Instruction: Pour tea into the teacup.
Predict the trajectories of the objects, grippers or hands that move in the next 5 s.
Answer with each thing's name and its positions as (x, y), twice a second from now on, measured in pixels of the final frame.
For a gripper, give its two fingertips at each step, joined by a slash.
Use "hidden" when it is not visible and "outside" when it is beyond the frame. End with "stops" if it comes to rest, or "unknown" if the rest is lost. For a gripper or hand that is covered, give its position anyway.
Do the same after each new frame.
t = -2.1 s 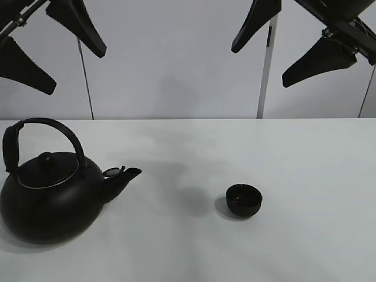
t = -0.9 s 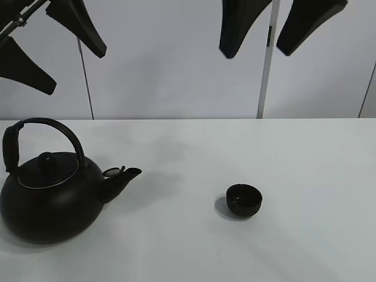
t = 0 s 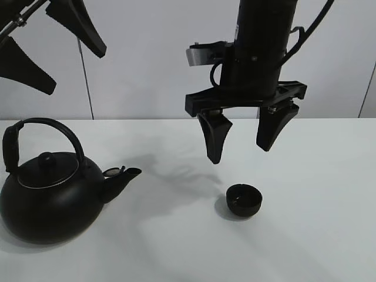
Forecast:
small black teacup: (244, 200) (244, 200) (244, 200) (241, 201) (238, 180) (203, 166) (180, 162) (183, 174) (182, 196) (181, 203) (181, 205)
right gripper: (215, 163)/(265, 150) (220, 189)/(269, 175) (215, 205)/(264, 190) (217, 213)/(258, 201) (220, 189)/(254, 181) (184, 176)/(219, 167) (160, 173)/(196, 163) (165, 186)/(199, 175) (163, 208)/(198, 195) (163, 215)/(198, 203) (163, 218)/(200, 204)

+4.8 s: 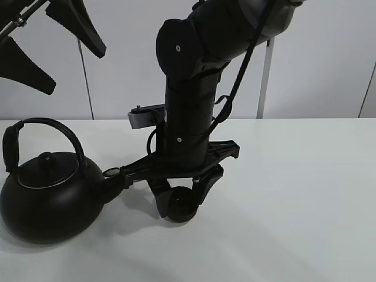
left gripper: (52, 90)/(103, 54) (52, 90)/(103, 54) (52, 90)/(103, 54) (52, 90)/(103, 54) (52, 90)/(103, 54) (52, 90)/(103, 54) (52, 90)/(103, 54) (53, 87)/(103, 51) (47, 88)/(98, 55) (43, 68)/(92, 43) (39, 43)/(87, 24)
right gripper: (163, 217)/(198, 204) (162, 218)/(204, 203) (183, 180)/(229, 172) (204, 143)/(254, 141) (243, 106)/(297, 105) (284, 81)/(339, 79) (293, 77)/(347, 75) (290, 77)/(346, 77) (268, 70)/(325, 81) stops

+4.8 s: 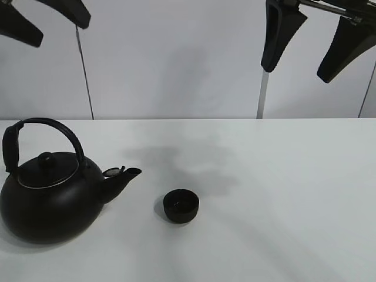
left gripper: (39, 43)/(87, 24) outside outside outside outside (12, 128)/(3, 119) (31, 140)/(17, 131) (44, 150)/(30, 140) (47, 169)/(36, 142) (46, 172)/(37, 142) (46, 174)/(37, 142)

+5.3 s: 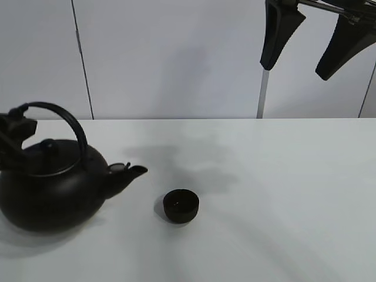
black teapot: (58, 180) (75, 127) (93, 133) (105, 150) (102, 152) (99, 162) (97, 163) (97, 166) (97, 168) (95, 169) (93, 169)
left gripper: (43, 160)/(34, 127) (54, 87)/(48, 72) (72, 88)/(49, 73) (100, 119)/(82, 101) (98, 124)/(81, 102) (97, 138)/(80, 112) (96, 140)/(80, 112) (96, 144)/(81, 115) (97, 147)/(82, 117) (96, 150)/(82, 117) (95, 151)/(82, 118)

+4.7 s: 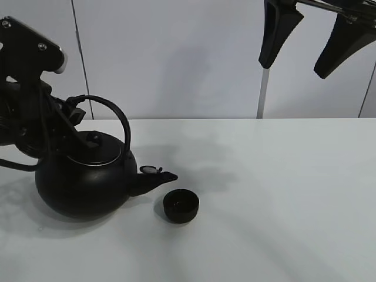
black teapot: (94, 169) (93, 169) (92, 169) (92, 169) (93, 169) (99, 158) (85, 170) (73, 182) (72, 187) (74, 189) (75, 193)
left gripper: (95, 150)/(82, 118) (94, 152)/(82, 118) (94, 153)/(82, 118) (94, 153)/(82, 118) (95, 151)/(82, 118) (90, 131)/(71, 112) (75, 143)/(54, 123) (63, 156)/(41, 135) (62, 163)/(41, 143) (65, 165)/(44, 144) (68, 162)/(48, 142)

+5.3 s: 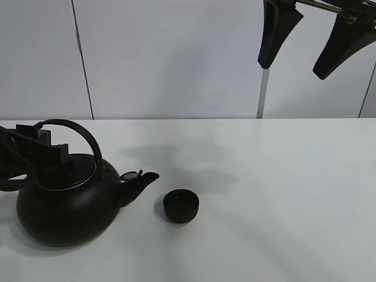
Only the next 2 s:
left gripper: (66, 155)/(49, 137) (45, 144)/(46, 125) (59, 97)/(65, 86) (66, 40)/(102, 25) (48, 73)/(91, 56)

